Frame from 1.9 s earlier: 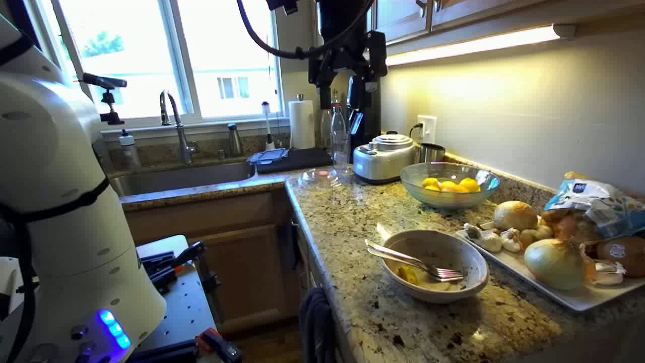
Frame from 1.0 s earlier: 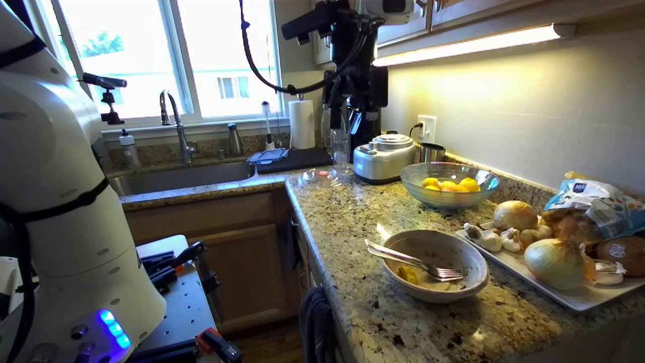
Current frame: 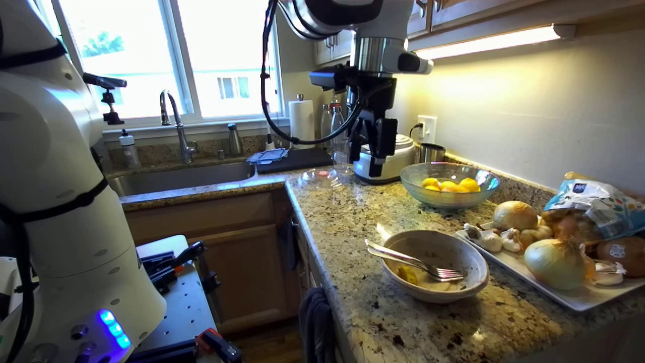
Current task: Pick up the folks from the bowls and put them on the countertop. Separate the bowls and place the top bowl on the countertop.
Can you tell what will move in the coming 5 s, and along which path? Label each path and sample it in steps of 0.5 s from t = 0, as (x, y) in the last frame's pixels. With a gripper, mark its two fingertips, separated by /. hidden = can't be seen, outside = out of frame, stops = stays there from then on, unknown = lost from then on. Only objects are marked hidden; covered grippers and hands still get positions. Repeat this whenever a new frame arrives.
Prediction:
gripper: (376, 175)/(356, 161) (379, 211)/(370, 188) (396, 237)/(390, 212) (402, 254)/(397, 229) (401, 260)/(399, 241) (402, 262)/(401, 242) (403, 261)/(402, 249) (405, 268)/(403, 243) (401, 273)/(400, 245) (401, 272)/(400, 255) (403, 265)/(403, 262)

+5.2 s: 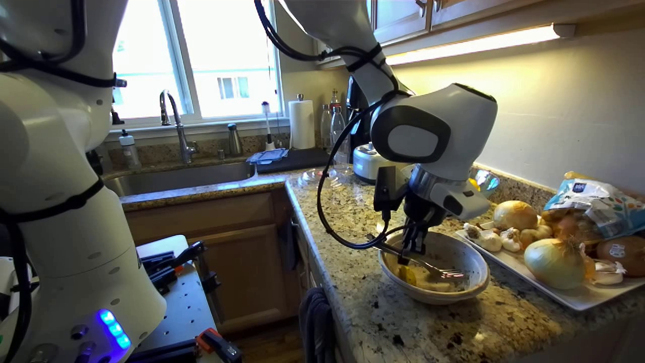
silver fork: (417, 260) (425, 253) (430, 233) (425, 212) (406, 178) (374, 164) (361, 181) (359, 198) (359, 206) stops
silver fork: (418, 262) (426, 254) (431, 234) (426, 213) (407, 179) (375, 165) (362, 182) (360, 199) (360, 208) stops
gripper: (403, 264)/(403, 261) (411, 256)/(411, 253) (419, 236)/(419, 234) (419, 218)/(418, 216) (398, 181)/(397, 179) (369, 169)/(368, 168) (359, 186)/(358, 185) (355, 202)/(354, 201) (357, 209)/(354, 206) (363, 198)/(354, 189) (366, 195)/(354, 184)

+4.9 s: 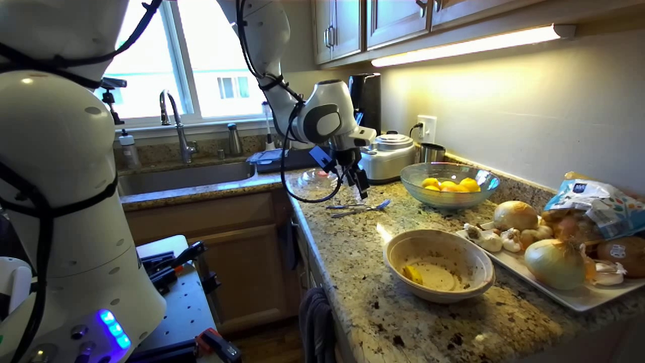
dirty beige bowl with lemon wedge: (438, 263) (438, 263) (438, 263) (438, 263) (439, 264) (445, 268) (445, 268) (433, 266) (418, 264) (412, 263) (412, 263)
empty beige bowl: (438, 268) (438, 268) (438, 268) (438, 268) (439, 269) (445, 274) (445, 274) (433, 271) (418, 269) (412, 268) (412, 268)
gripper: (364, 196)/(353, 185) (386, 186)/(368, 180) (409, 196)/(386, 195) (419, 222)/(395, 220) (423, 238)/(402, 234) (417, 241)/(408, 239) (412, 240)/(410, 240) (402, 239)/(401, 238) (384, 235)/(382, 234) (377, 235)/(366, 229) (387, 233)/(370, 223)

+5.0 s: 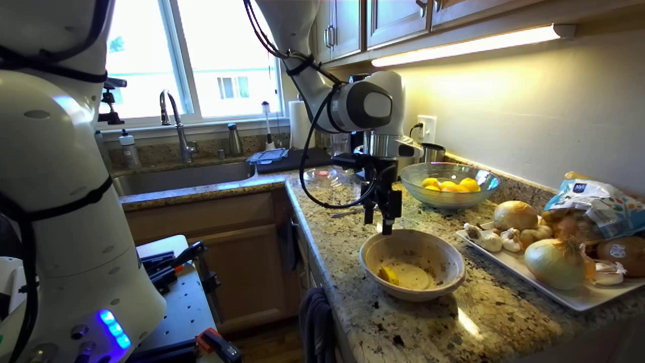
dirty beige bowl with lemon wedge: (412, 263) (412, 263) (412, 263) (412, 263) (412, 263) (412, 263) (409, 265) (409, 265) (411, 262) (421, 261) (428, 258)
empty beige bowl: (412, 268) (412, 268) (412, 268) (412, 268) (412, 268) (412, 268) (409, 270) (409, 269) (411, 266) (421, 266) (428, 262)
gripper: (387, 233)/(370, 223) (399, 232)/(386, 222) (397, 232)/(386, 222) (396, 233)/(386, 223) (395, 236)/(386, 226) (391, 239)/(382, 228) (387, 238)/(384, 235) (386, 237)/(385, 235) (389, 231)/(388, 230) (398, 223)/(396, 222) (402, 221)/(400, 220)

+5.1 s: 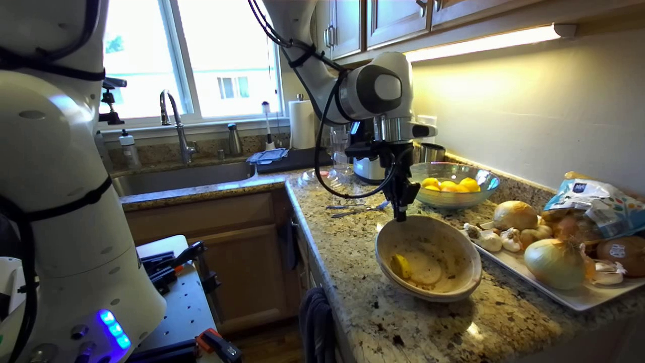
dirty beige bowl with lemon wedge: (428, 257) (429, 254) (431, 251) (433, 249) (435, 246) (435, 245) (435, 245) (435, 245) (435, 245) (440, 244) (451, 241)
empty beige bowl: (428, 261) (429, 258) (430, 257) (430, 258) (430, 258) (430, 258) (430, 258) (430, 258) (430, 258) (435, 258) (446, 260)
gripper: (402, 220)/(400, 219) (403, 216)/(401, 216) (410, 209)/(408, 209) (430, 178)/(428, 179) (428, 153)/(427, 154) (410, 179)/(405, 177) (414, 200)/(410, 185) (420, 215)/(416, 197) (429, 222)/(426, 212) (429, 220)/(428, 217) (433, 213)/(431, 212)

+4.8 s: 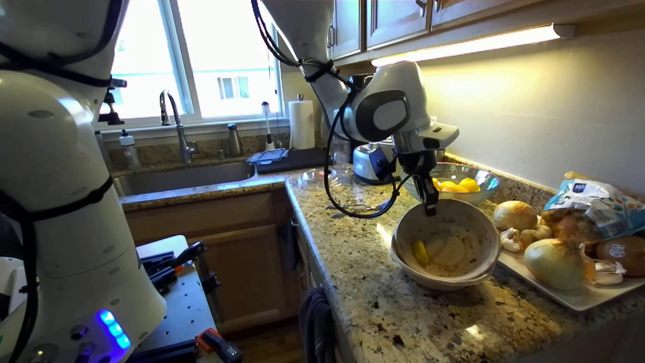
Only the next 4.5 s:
dirty beige bowl with lemon wedge: (447, 241) (457, 241) (448, 206) (423, 177) (385, 178) (376, 202) (369, 216) stops
gripper: (432, 214)/(431, 212) (430, 214)/(429, 213) (418, 196)/(416, 196) (391, 167)/(390, 168) (359, 170)/(357, 170) (349, 195)/(347, 195) (347, 205)/(344, 206) (352, 193)/(339, 193) (364, 172)/(342, 171) (369, 165)/(347, 161)

